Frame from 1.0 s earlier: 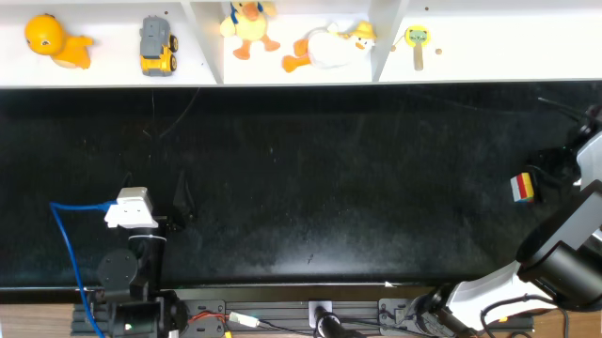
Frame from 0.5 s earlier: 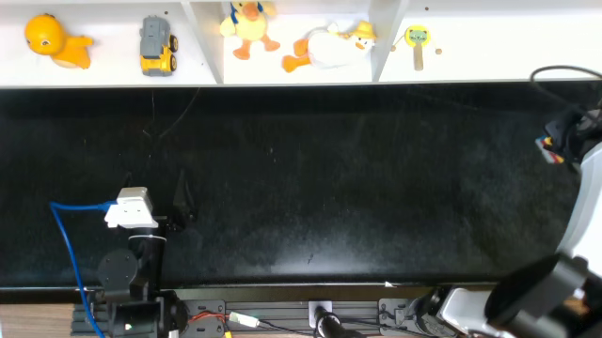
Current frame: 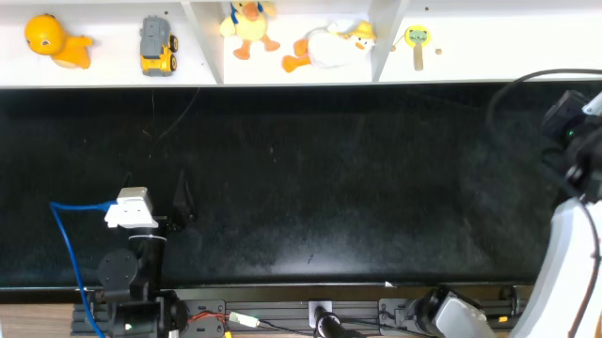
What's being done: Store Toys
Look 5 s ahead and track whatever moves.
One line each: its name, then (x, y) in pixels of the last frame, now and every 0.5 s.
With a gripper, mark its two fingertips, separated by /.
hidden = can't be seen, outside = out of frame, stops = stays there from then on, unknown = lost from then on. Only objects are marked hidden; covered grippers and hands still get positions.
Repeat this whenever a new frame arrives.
multicolored puzzle cube: hidden (563, 51) (541, 38) (530, 39) stops
robot's right gripper: (563, 101)/(590, 114) (553, 43)/(583, 45) (536, 27)/(561, 28) (523, 30)/(546, 31) (517, 33)/(544, 36) (530, 46)/(578, 61) (479, 124)/(541, 126) (468, 147)/(526, 150) (462, 146)/(519, 147) (418, 139)/(480, 123) (399, 174)/(450, 163)

